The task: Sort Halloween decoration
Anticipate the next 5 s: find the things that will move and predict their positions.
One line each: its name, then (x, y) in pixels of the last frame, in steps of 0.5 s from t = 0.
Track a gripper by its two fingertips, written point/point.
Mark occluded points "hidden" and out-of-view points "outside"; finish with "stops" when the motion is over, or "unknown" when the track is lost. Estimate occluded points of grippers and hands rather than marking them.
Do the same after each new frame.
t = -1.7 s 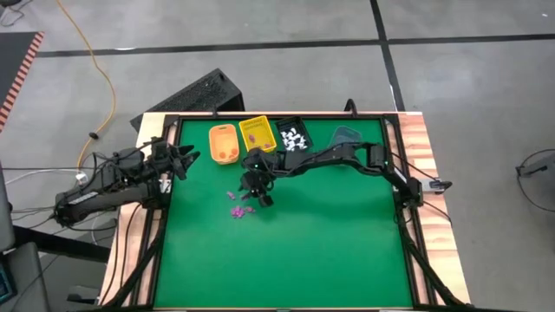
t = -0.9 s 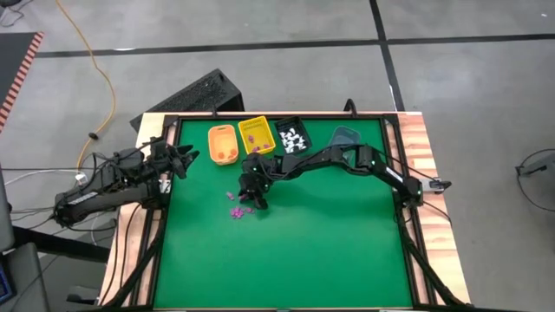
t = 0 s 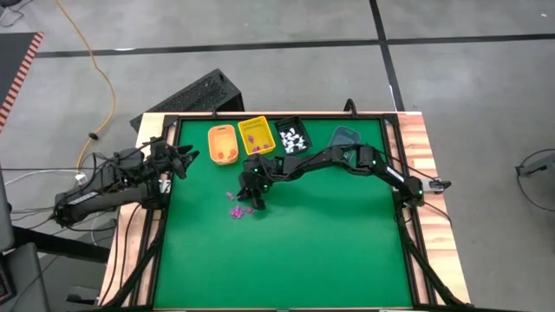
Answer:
small purple decoration: (242, 198) (239, 187) (235, 178) (232, 169) (243, 143) (250, 134) (254, 137) hidden (257, 143) stops
robot's right gripper: (247, 205)/(247, 202) (238, 195)/(237, 193) (234, 177)/(234, 174) (229, 171)/(228, 169) (235, 140)/(236, 138) (253, 130)/(254, 128) (253, 132)/(255, 128) (243, 148)/(246, 140) (232, 180)/(233, 170) (225, 192)/(227, 183) (225, 193)/(229, 184)

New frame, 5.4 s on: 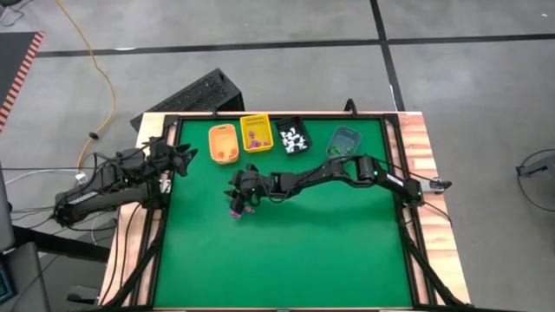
small purple decoration: (231, 195) hidden hidden hidden hidden (218, 151) (234, 126) (248, 119) (253, 129) (252, 138) (251, 141)
robot's right gripper: (225, 191)/(229, 183) (229, 196)/(233, 188) (232, 195)/(234, 191) (232, 193)/(232, 193) (222, 181)/(222, 180) (218, 150)/(218, 150) (234, 123)/(234, 122) (251, 115)/(251, 115) (252, 128)/(252, 128) (254, 132)/(257, 129) (241, 153)/(241, 149)

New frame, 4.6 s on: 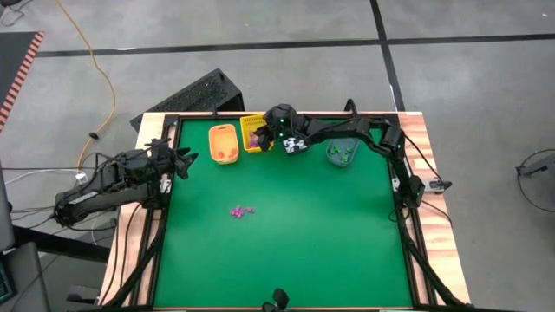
robot's right gripper: (254, 133)/(257, 130) (244, 158)/(243, 154) (289, 151)/(289, 145) (285, 191)/(285, 185) (258, 213)/(259, 207) (246, 214)/(247, 209) (247, 213)/(248, 207) (247, 211)/(249, 206) (239, 216)/(241, 204) (246, 218)/(248, 203) (250, 223)/(253, 209)

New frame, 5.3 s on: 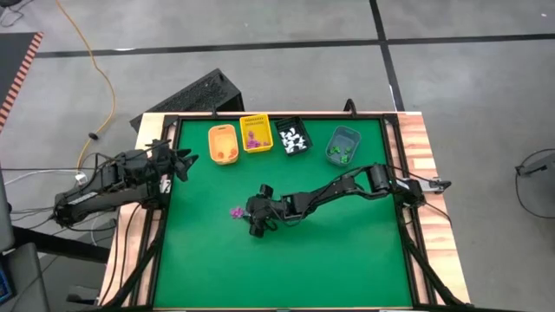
small purple decoration: (246, 211) (246, 211) (245, 211) hidden (234, 185) (238, 141) (250, 128) (257, 132) stops
robot's right gripper: (252, 224)/(255, 213) (253, 220)/(254, 215) (250, 217)/(251, 214) (246, 202)/(247, 198) (234, 186)/(235, 182) (231, 143)/(233, 139) (250, 128)/(251, 125) (255, 132)/(257, 128) (248, 142)/(250, 134) (237, 183)/(237, 173) (248, 214)/(249, 204)

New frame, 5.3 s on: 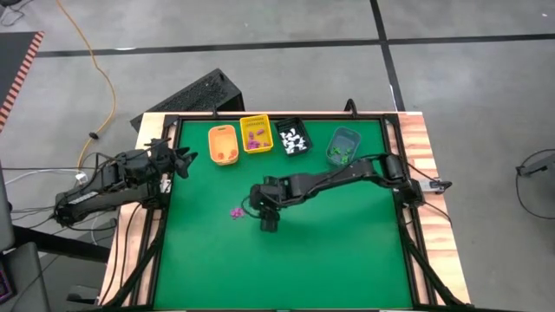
small purple decoration: (240, 212) (240, 212) (240, 212) (241, 212) (242, 209) (241, 209) (241, 209) (241, 208) (242, 204) (243, 201) (242, 199)
robot's right gripper: (258, 214)/(259, 203) (278, 203)/(281, 194) (254, 214)/(257, 204) (239, 219)/(242, 209) (244, 209)/(249, 200) (238, 207)/(243, 198) (241, 211)/(246, 202) (242, 211)/(248, 203) (243, 207)/(248, 199) (241, 205)/(246, 198) (244, 202)/(245, 200)

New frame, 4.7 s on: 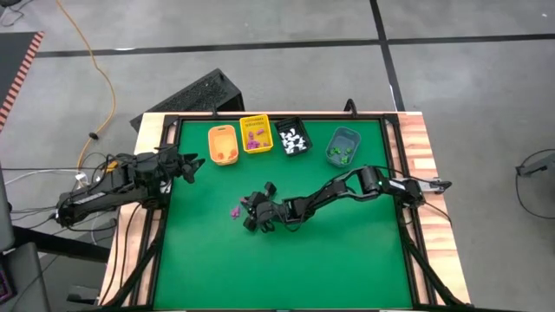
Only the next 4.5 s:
small purple decoration: (243, 200) (242, 198) (238, 188) (242, 145) (254, 132) (256, 134) hidden (266, 141) stops
robot's right gripper: (243, 204)/(246, 199) (243, 201)/(244, 200) (239, 191)/(240, 190) (242, 149)/(243, 148) (256, 132)/(257, 131) (256, 135)/(258, 133) (254, 137)/(259, 133) (234, 176)/(235, 168) (237, 207)/(235, 199) (233, 213)/(231, 205)

